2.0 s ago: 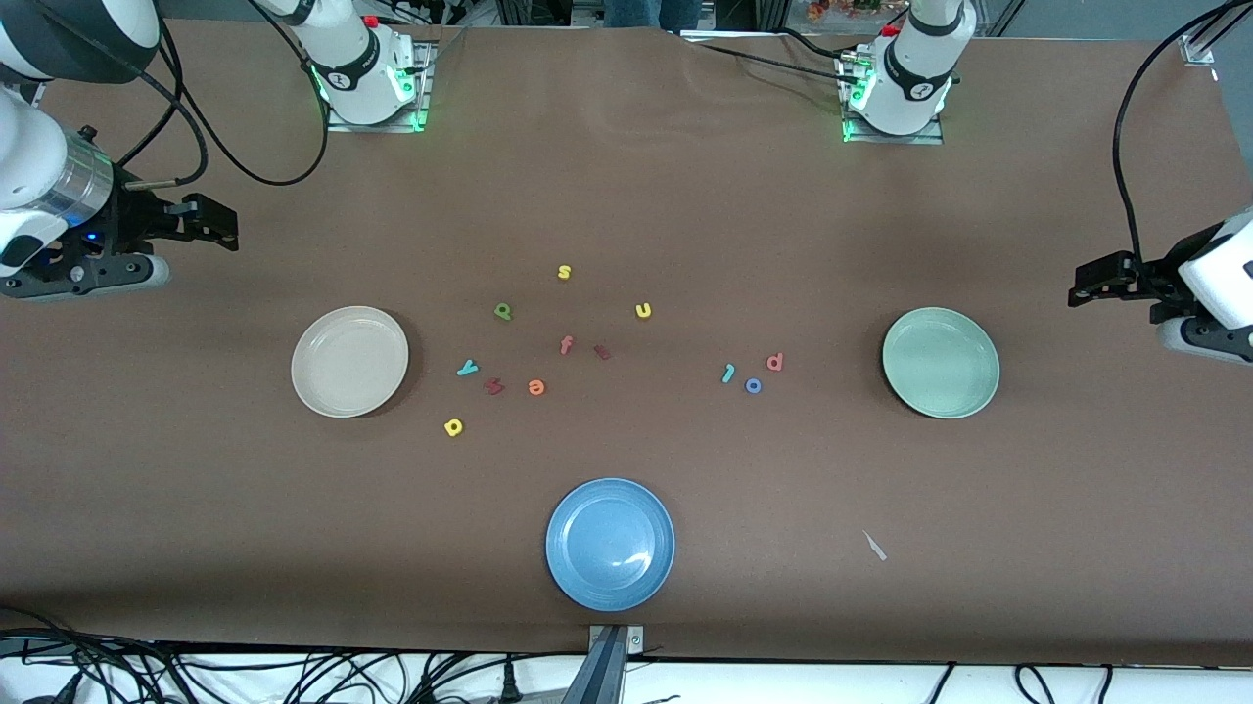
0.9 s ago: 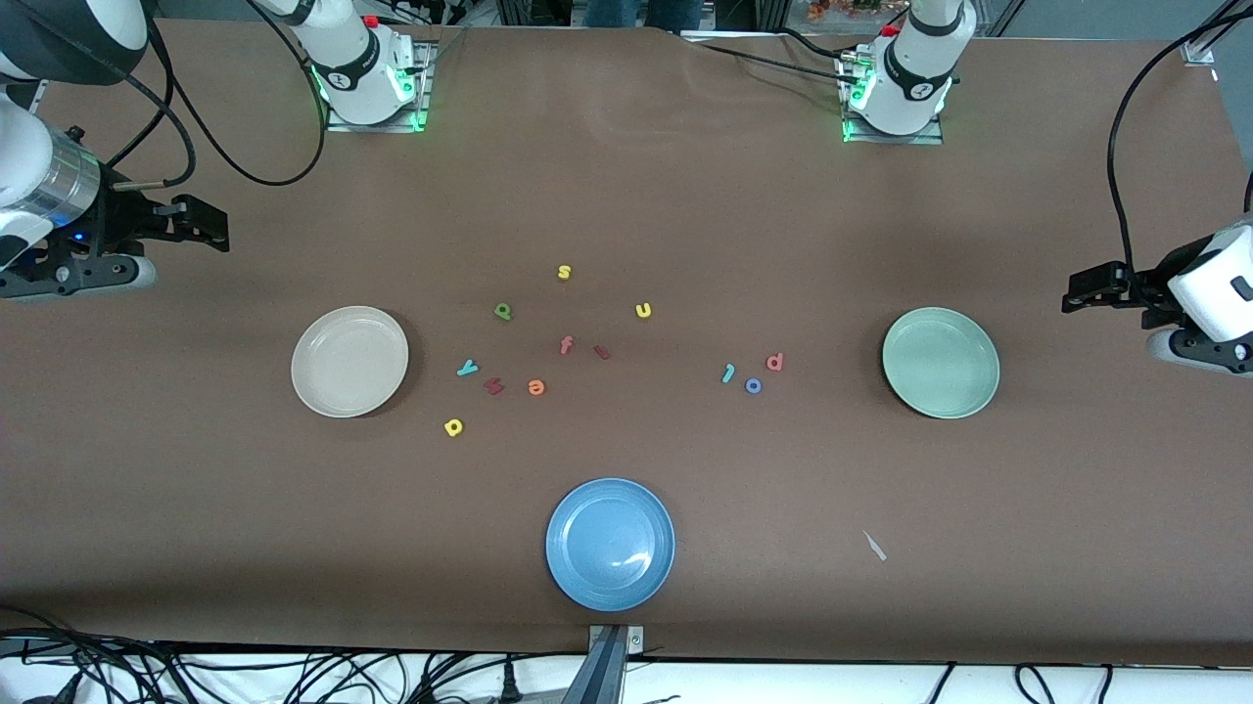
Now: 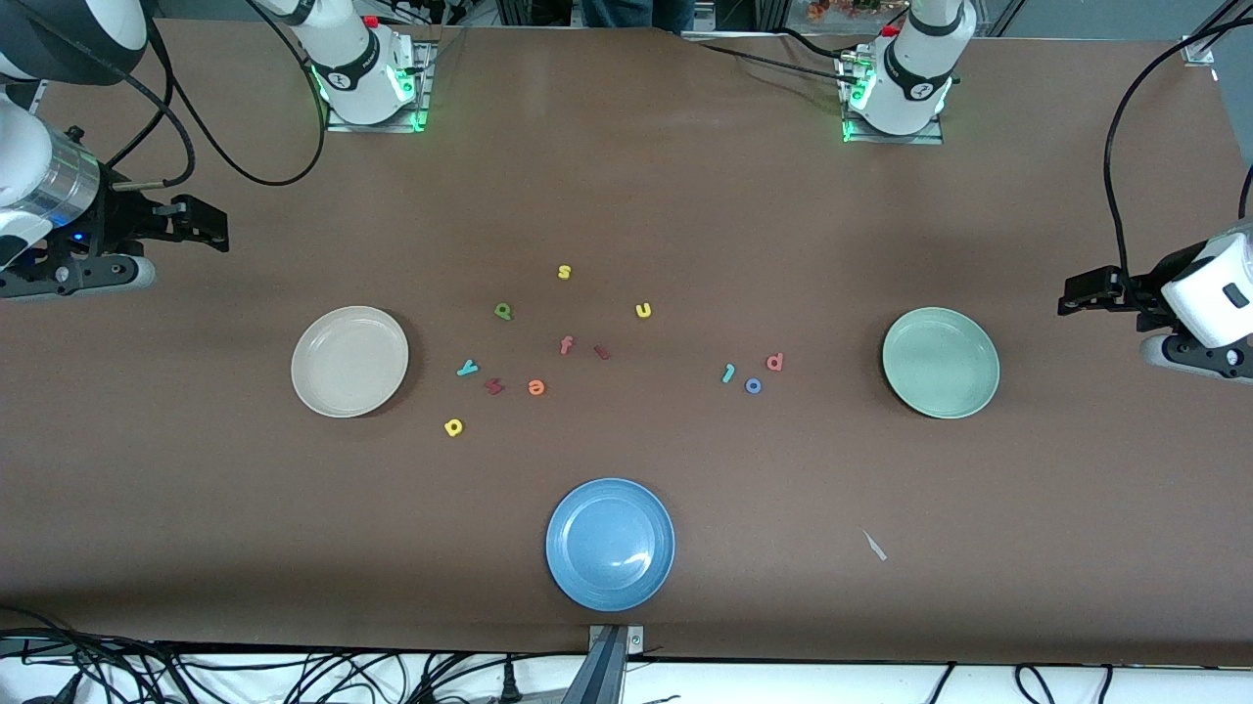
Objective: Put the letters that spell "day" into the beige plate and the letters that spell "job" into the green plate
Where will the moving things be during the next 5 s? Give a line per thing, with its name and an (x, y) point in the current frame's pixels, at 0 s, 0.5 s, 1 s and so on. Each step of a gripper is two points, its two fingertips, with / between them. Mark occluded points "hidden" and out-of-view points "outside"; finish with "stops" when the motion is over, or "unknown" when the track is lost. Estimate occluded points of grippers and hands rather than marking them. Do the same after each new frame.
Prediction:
robot's left gripper: (1063, 307)/(1135, 322) (1055, 308)/(1127, 322) (901, 338)/(963, 340) (805, 359)/(859, 355) (770, 373)/(816, 367) (770, 373)/(810, 368) (756, 365)/(795, 359) (759, 363)/(787, 358) (766, 362)/(778, 360) (813, 365)/(826, 363) (923, 361)/(938, 360)
robot's right gripper: (147, 254)/(223, 245) (147, 254)/(223, 245) (146, 253)/(223, 245) (144, 253)/(221, 245) (167, 253)/(239, 242) (244, 289)/(311, 278) (331, 335)/(393, 327) (364, 366)/(420, 358) (402, 396)/(453, 386) (424, 427)/(474, 411) (432, 437)/(479, 419)

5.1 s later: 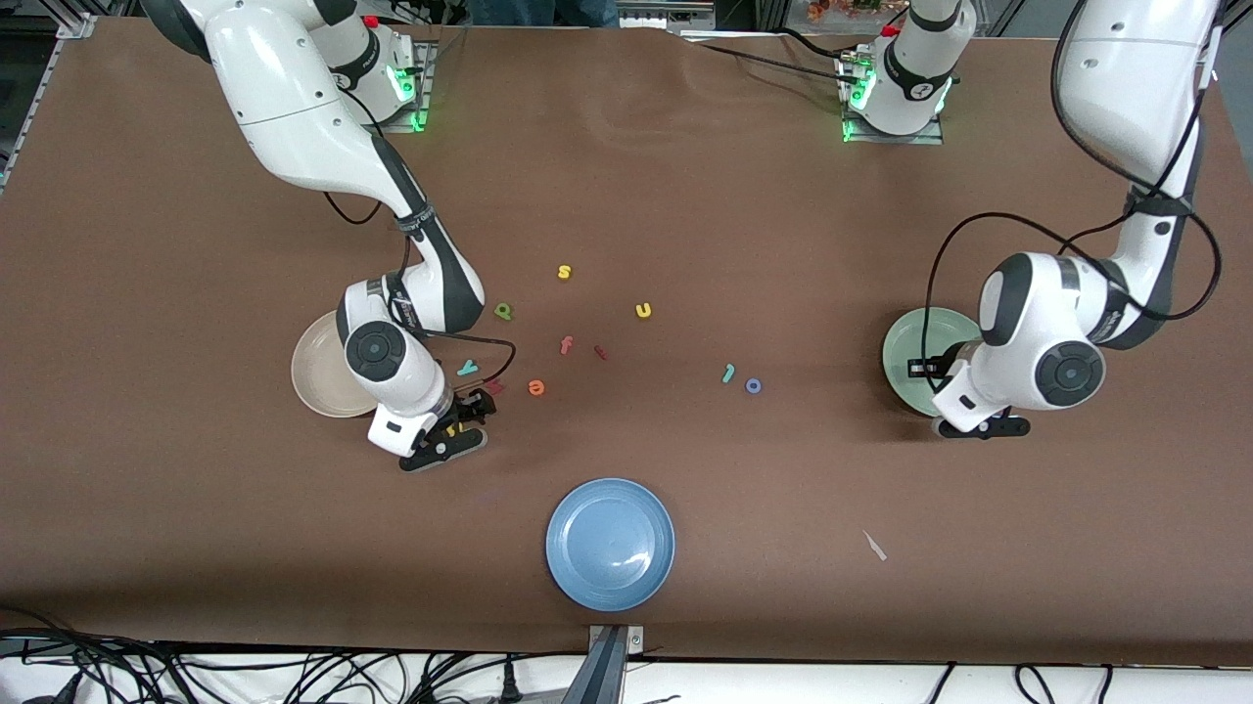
robot's left gripper: (921, 365)/(935, 365) (901, 368)/(936, 367) (843, 365)/(897, 350) (766, 408)/(804, 375) (745, 408)/(775, 371) (733, 399)/(755, 372) (739, 400)/(758, 378) (743, 397)/(753, 385) (778, 398)/(788, 389) (883, 359)/(898, 353) (930, 348)/(944, 345)
robot's right gripper: (433, 437)/(479, 420) (440, 437)/(473, 425) (445, 436)/(463, 429) (421, 430)/(439, 422) (344, 401)/(363, 391) (324, 336)/(352, 321) (366, 344)/(405, 329) (443, 368)/(482, 356) (445, 373)/(483, 362) (455, 374)/(478, 367) (441, 371)/(461, 364)

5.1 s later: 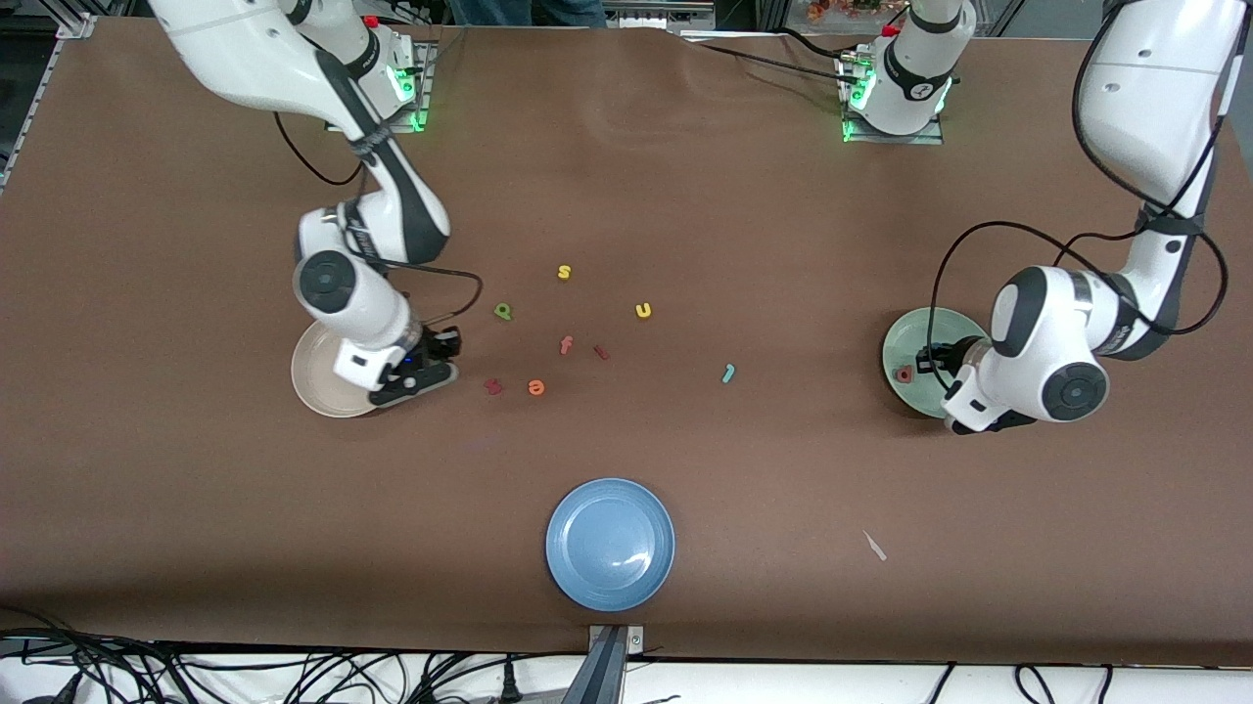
teal letter y: hidden (364, 356) hidden (337, 338) (337, 338) (337, 338) (337, 338) (337, 338) (337, 338) (337, 338) hidden
robot's left gripper: (927, 351)/(941, 348) (917, 359)/(948, 353) (834, 366)/(884, 346) (731, 382)/(776, 360) (716, 385)/(759, 365) (715, 389)/(756, 369) (718, 391)/(744, 378) (716, 391)/(744, 376) (716, 390)/(744, 376) (712, 387)/(740, 372) (722, 377)/(730, 373)
robot's right gripper: (424, 369)/(444, 361) (332, 353)/(355, 341) (338, 354)/(376, 337) (444, 364)/(485, 351) (475, 381)/(514, 369) (467, 364)/(506, 353) (472, 318)/(510, 310) (486, 312)/(523, 305) (493, 314)/(517, 310) (490, 316)/(506, 312) (372, 331)/(389, 325)

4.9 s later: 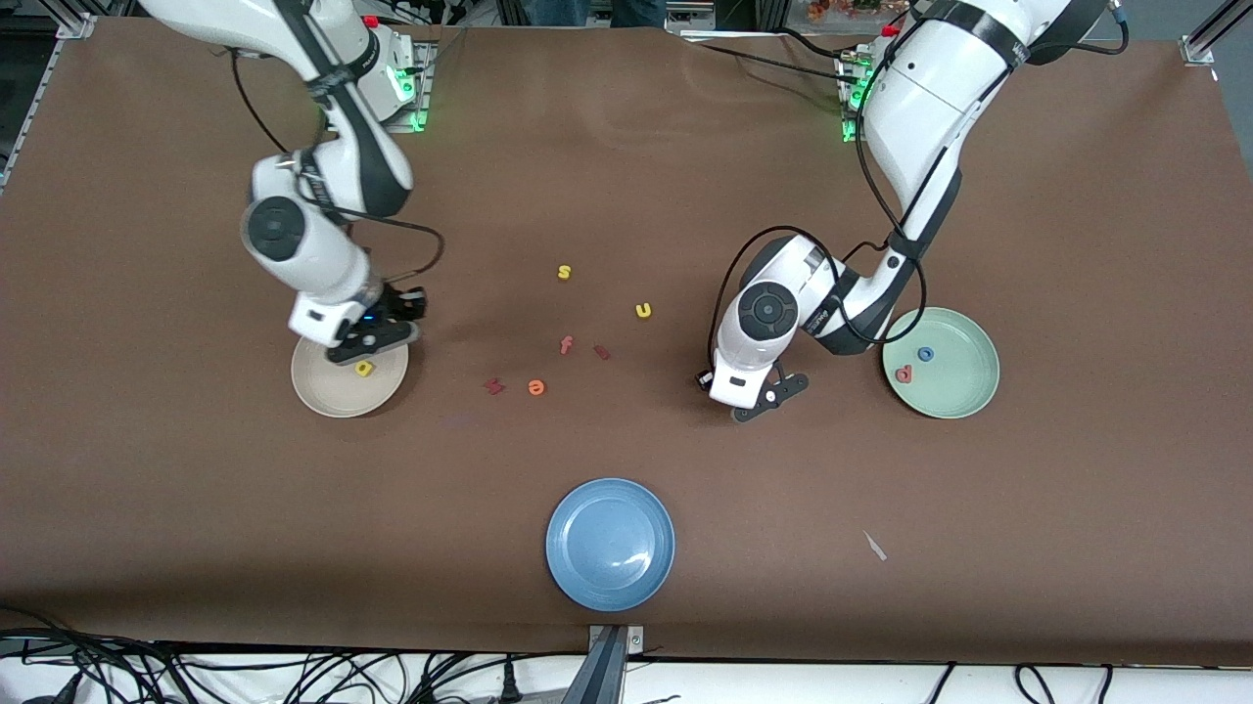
robot's left gripper: (719, 380)/(733, 372) (725, 376)/(730, 373) (796, 371)/(800, 369) (938, 341)/(943, 340) (965, 356)/(969, 356) (968, 370)/(1002, 367) (1007, 347)/(1076, 343) (1038, 339)/(1111, 335) (1036, 331)/(1111, 331) (1040, 343)/(1115, 342) (1046, 343)/(1122, 342)
robot's right gripper: (399, 331)/(416, 325) (340, 335)/(375, 320) (306, 337)/(358, 317) (222, 291)/(288, 279) (177, 246)/(247, 236) (167, 244)/(238, 235) (163, 244)/(233, 235) (166, 250)/(236, 241) (154, 257)/(226, 248) (148, 257)/(221, 249) (142, 257)/(217, 249)

